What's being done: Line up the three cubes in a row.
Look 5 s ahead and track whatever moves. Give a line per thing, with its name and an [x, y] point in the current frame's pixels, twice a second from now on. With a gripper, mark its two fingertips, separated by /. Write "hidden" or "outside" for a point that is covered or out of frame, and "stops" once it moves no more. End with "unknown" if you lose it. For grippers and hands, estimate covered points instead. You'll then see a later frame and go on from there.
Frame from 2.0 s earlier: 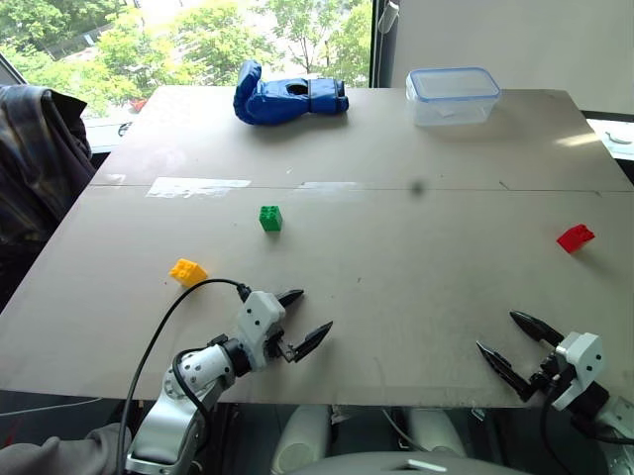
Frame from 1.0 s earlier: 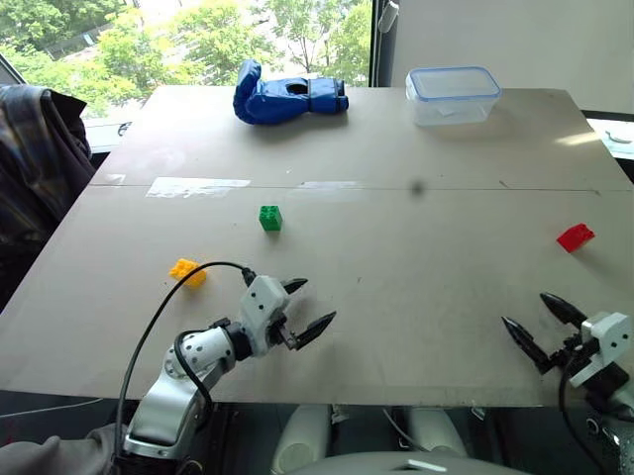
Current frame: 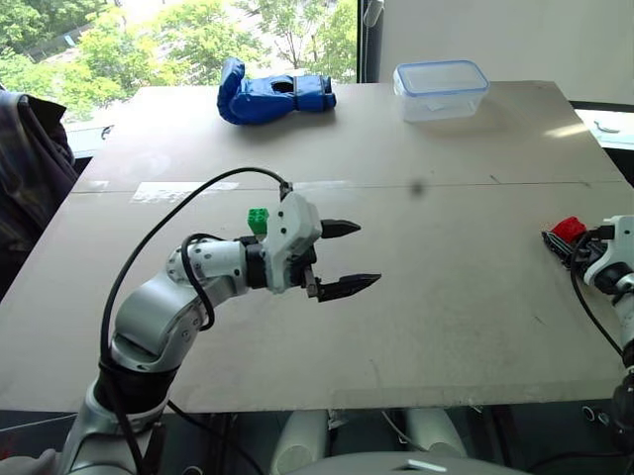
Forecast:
red toy brick: [569, 231] [500, 262] [453, 284] [443, 280] [442, 277] [444, 279] [447, 281] [452, 283] [452, 283] [448, 280] [446, 279]
green toy brick: [260, 222] [260, 221] [260, 220] [258, 220] [258, 220] [258, 220] [263, 218] [268, 216] hidden [274, 219] [273, 220]
left gripper: [361, 228]/[381, 275] [355, 243]/[372, 291] [353, 255]/[367, 305] [352, 255]/[366, 306] [352, 257]/[366, 307] [350, 261]/[365, 311] [292, 222]/[327, 248] [242, 219]/[291, 219] [248, 215]/[299, 215] [264, 217]/[290, 220] [263, 218]/[287, 224]
right gripper: [576, 227]/[542, 232] [502, 256]/[482, 271] [450, 274]/[442, 298] [439, 268]/[435, 294] [435, 262]/[439, 300] [440, 259]/[445, 301] [427, 225]/[420, 274] [413, 212]/[387, 254] [411, 215]/[384, 256] [411, 213]/[383, 254] [415, 208]/[386, 250]

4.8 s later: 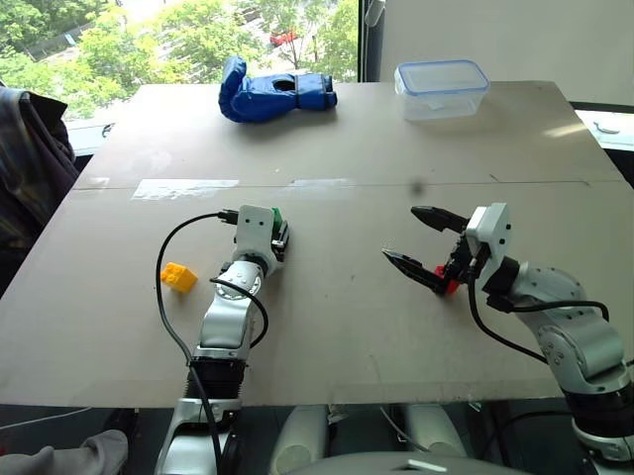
green toy brick: [271, 220] [275, 221] [353, 257] [391, 277] [396, 279] [399, 279] stops
yellow toy brick: [178, 277] [178, 277] [202, 276] [213, 275] stops
left gripper: [262, 218]/[286, 222] [266, 219]/[287, 227] [351, 251]/[362, 269] [391, 269]/[398, 291] [396, 271]/[403, 292] [397, 268]/[403, 299] [397, 264]/[401, 302] [368, 255]/[373, 295] [300, 243]/[307, 284] [232, 231]/[240, 273] [218, 244]/[222, 284]
right gripper: [411, 209]/[382, 250] [420, 207]/[391, 248] [472, 248]/[454, 294] [494, 268]/[480, 316] [493, 268]/[478, 316] [492, 266]/[477, 315] [492, 266]/[476, 315] [487, 264]/[472, 314] [475, 257]/[463, 308] [463, 251]/[453, 303] [448, 256]/[441, 310]

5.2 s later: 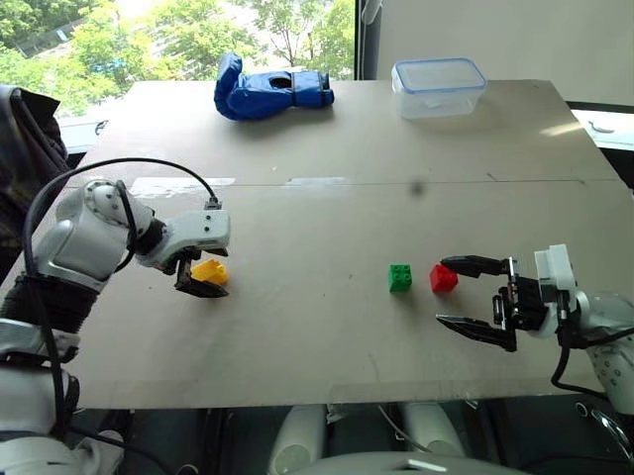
yellow toy brick: [209, 275] [210, 274] [211, 274] [211, 273] [212, 272] [215, 272] [317, 237] [354, 242] [353, 263] [352, 281] [351, 280]
left gripper: [227, 255]/[229, 294] [222, 250]/[220, 288] [216, 253]/[214, 295] [212, 257]/[210, 301] [218, 252]/[219, 289] [219, 260]/[225, 283] [321, 226]/[331, 246] [358, 231]/[367, 251] [358, 251]/[365, 272] [357, 269]/[361, 292] [356, 268]/[360, 291]
right gripper: [441, 260]/[436, 317] [440, 256]/[432, 311] [443, 254]/[435, 308] [445, 252]/[438, 306] [445, 249]/[438, 304] [445, 249]/[437, 303] [444, 244]/[435, 298] [449, 245]/[439, 297] [455, 247]/[445, 299] stops

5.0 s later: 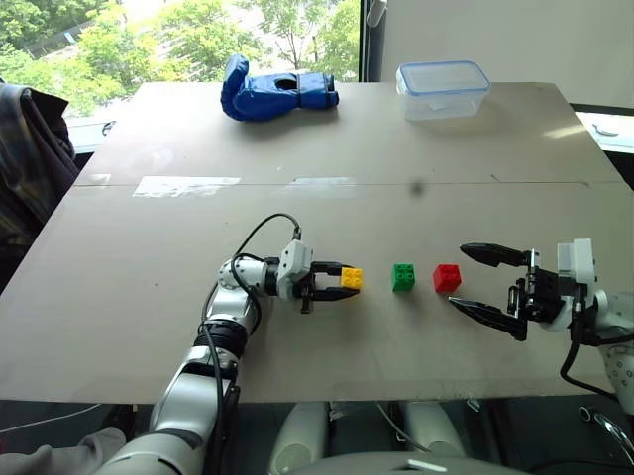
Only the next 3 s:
left gripper: [356, 268]/[360, 291] [356, 263]/[360, 290] [356, 253]/[360, 295] [355, 249]/[360, 291] [347, 256]/[355, 298] [304, 277]/[324, 316] [283, 291]/[311, 326]
right gripper: [460, 247]/[448, 298] [459, 247]/[448, 298] [458, 247]/[447, 298] [457, 247]/[445, 299] [461, 252]/[449, 303] [485, 278]/[469, 320] [496, 289]/[478, 328]

